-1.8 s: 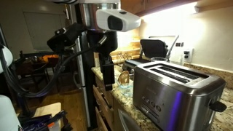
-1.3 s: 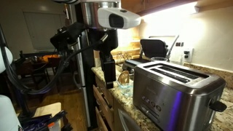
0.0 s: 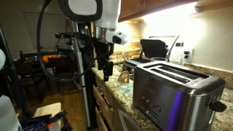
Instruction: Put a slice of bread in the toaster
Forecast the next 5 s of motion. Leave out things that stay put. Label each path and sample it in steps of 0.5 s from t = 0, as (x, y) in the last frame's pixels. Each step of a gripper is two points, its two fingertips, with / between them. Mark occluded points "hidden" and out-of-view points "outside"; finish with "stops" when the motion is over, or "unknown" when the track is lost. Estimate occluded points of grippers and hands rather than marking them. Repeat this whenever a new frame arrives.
gripper: (106, 80)/(100, 70) (109, 80)/(103, 71) (112, 79)/(106, 70) (114, 77)/(108, 70) (117, 75)/(110, 69) (120, 75)/(112, 69) (124, 76)/(116, 70) (128, 78)/(119, 73) (129, 78)/(121, 74) (128, 77)/(123, 75) (128, 76)/(127, 75)

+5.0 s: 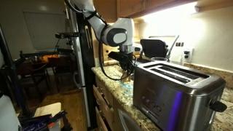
slice of bread: (126, 77) (130, 73) (137, 68) (143, 62) (148, 55) (154, 45) (162, 45) (167, 53) (168, 56) (169, 57) (169, 59)
gripper: (128, 76)/(127, 75) (134, 71)/(133, 71) (140, 67)/(139, 67) (147, 60)/(146, 59) (150, 53)/(149, 52) (158, 39)/(157, 39) (167, 42)/(166, 41) (172, 51)/(172, 50) (174, 53)/(174, 51) (174, 53)/(174, 51) (174, 57)/(174, 55)

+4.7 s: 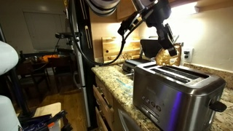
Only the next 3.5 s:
slice of bread: (169, 57) (170, 60) (170, 64) (171, 67) (173, 72) hidden hidden hidden
gripper: (174, 55)/(174, 53) (174, 58)/(174, 56) (175, 61)/(175, 59) (175, 64)/(175, 62) (176, 67)/(177, 65) (177, 70)/(178, 63) stops

